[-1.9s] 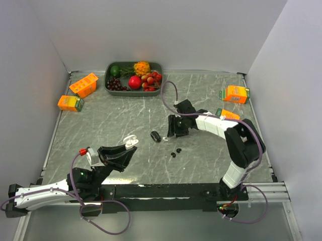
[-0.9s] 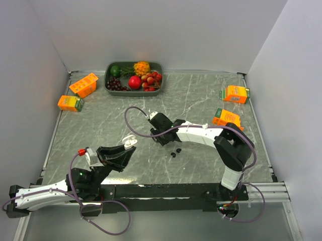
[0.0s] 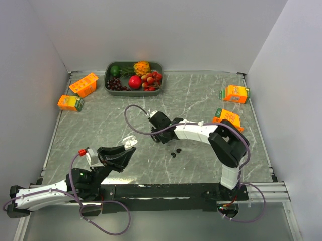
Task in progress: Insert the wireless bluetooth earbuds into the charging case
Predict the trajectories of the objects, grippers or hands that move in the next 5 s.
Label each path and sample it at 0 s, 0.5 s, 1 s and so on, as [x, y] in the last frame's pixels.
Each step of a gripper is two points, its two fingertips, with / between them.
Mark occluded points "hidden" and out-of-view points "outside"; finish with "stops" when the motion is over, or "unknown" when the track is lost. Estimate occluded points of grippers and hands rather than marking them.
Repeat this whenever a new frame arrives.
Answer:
robot's right gripper: [164, 139]/[166, 138] [170, 134]/[171, 134] [167, 132]/[168, 132] [164, 135]/[169, 133] [167, 137]/[173, 134] [165, 136]/[171, 133] [165, 136]/[170, 134] [166, 136]/[168, 134] [165, 132]/[167, 131] [156, 123]/[158, 122] [149, 123]/[151, 121]

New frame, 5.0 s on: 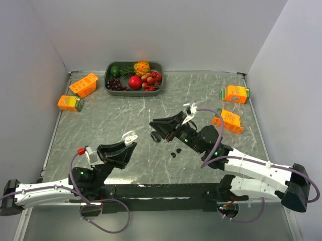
white charging case: [130, 137] [130, 138] [132, 139] [134, 141] [134, 141] [134, 141] [133, 141] [133, 140] [133, 140] [132, 140] [136, 146]
white earbud: hidden [141, 130] [141, 133] [141, 135] [141, 135] [141, 135] [140, 135] [139, 136] hidden hidden hidden
robot's left gripper: [133, 139]/[135, 143] [133, 140]/[136, 144] [138, 143]/[141, 148] [137, 143]/[140, 147] [136, 142]/[139, 146] [136, 142]/[139, 146] [136, 142]/[139, 147] [136, 142]/[139, 146] [136, 142]/[139, 146] [134, 142]/[137, 146] [138, 147]/[141, 152]
robot's right gripper: [150, 122]/[152, 120] [140, 131]/[142, 129] [138, 135]/[139, 133] [140, 136]/[142, 134] [141, 135]/[143, 133] [140, 135]/[142, 133] [139, 136]/[141, 133] [138, 138]/[141, 135] [135, 144]/[147, 130] [142, 129]/[156, 118] [148, 137]/[161, 128]

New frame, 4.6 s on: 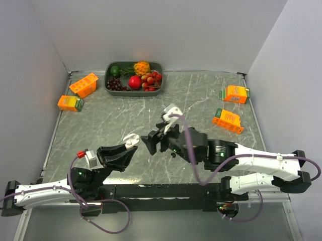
white charging case: [131, 140] [137, 148] [135, 155] [138, 156] [139, 156] [138, 156] [136, 154] [135, 154] [135, 154] [138, 154] [139, 155]
robot's left gripper: [134, 142]/[136, 147] [139, 150]/[141, 155] [137, 156]/[138, 162] [141, 158]/[142, 164] [141, 158]/[142, 164] [140, 157]/[141, 163] [138, 156]/[140, 161] [138, 155]/[139, 161] [138, 155]/[140, 161] [141, 156]/[142, 162] [142, 157]/[143, 162]
robot's right gripper: [141, 136]/[156, 125] [151, 136]/[163, 127] [151, 139]/[160, 128] [147, 148]/[155, 138] [146, 151]/[154, 141] [146, 151]/[155, 141] [146, 152]/[155, 142] [145, 154]/[154, 143] [142, 157]/[151, 144] [147, 146]/[158, 135] [147, 148]/[158, 137]

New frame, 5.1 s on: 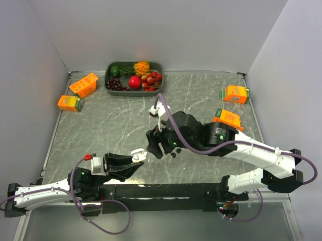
white charging case: [139, 155] [139, 155] [138, 155] [138, 153] [139, 158] [140, 161] [141, 161] [141, 162] [141, 160] stops
robot's left gripper: [141, 157]/[143, 162] [142, 157]/[143, 162] [142, 157]/[143, 162] [141, 155]/[142, 160] [143, 159]/[144, 165] [144, 165]/[145, 171] [145, 165]/[145, 171] [145, 164]/[145, 170] [144, 162]/[145, 167] stops
robot's right gripper: [148, 148]/[158, 138] [147, 150]/[157, 140] [148, 152]/[158, 142] [147, 157]/[156, 146] [151, 153]/[157, 141] [152, 168]/[155, 153] [147, 167]/[151, 154] [145, 167]/[149, 155] stops

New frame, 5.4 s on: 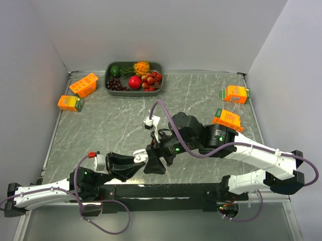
white charging case: [140, 156] [140, 155] [140, 155] [140, 155] [142, 155] [143, 156] [147, 157] [146, 158] stops
robot's left gripper: [143, 157]/[145, 163] [143, 157]/[145, 162] [143, 157]/[145, 162] [143, 157]/[145, 162] [144, 157]/[145, 162] [144, 157]/[145, 162] [149, 160]/[151, 165] [148, 158]/[149, 164] stops
robot's right gripper: [144, 171]/[149, 159] [143, 171]/[148, 158] [144, 168]/[150, 155] [143, 168]/[149, 156] [140, 170]/[146, 158] [141, 160]/[148, 148] [144, 143]/[155, 134] [144, 150]/[154, 140] stops

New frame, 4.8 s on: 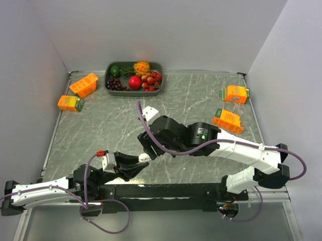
white charging case: [145, 158] [143, 158] [141, 155] [140, 154] [142, 155] [143, 155] [145, 159] [149, 166] stops
robot's left gripper: [146, 157]/[148, 162] [145, 156]/[147, 161] [143, 153]/[145, 158] [144, 154]/[146, 159] [145, 155]/[147, 160] [146, 156]/[147, 161] [146, 161]/[147, 167] [152, 168]/[152, 174] [151, 168]/[152, 174] [150, 167]/[151, 173] [150, 166]/[151, 172]
robot's right gripper: [145, 151]/[155, 141] [144, 153]/[153, 143] [147, 154]/[158, 143] [146, 155]/[156, 143] [146, 152]/[157, 141] [147, 150]/[158, 139] [154, 156]/[158, 146] [154, 170]/[155, 162] [153, 170]/[153, 167] [152, 171]/[153, 169] [153, 166]/[153, 164]

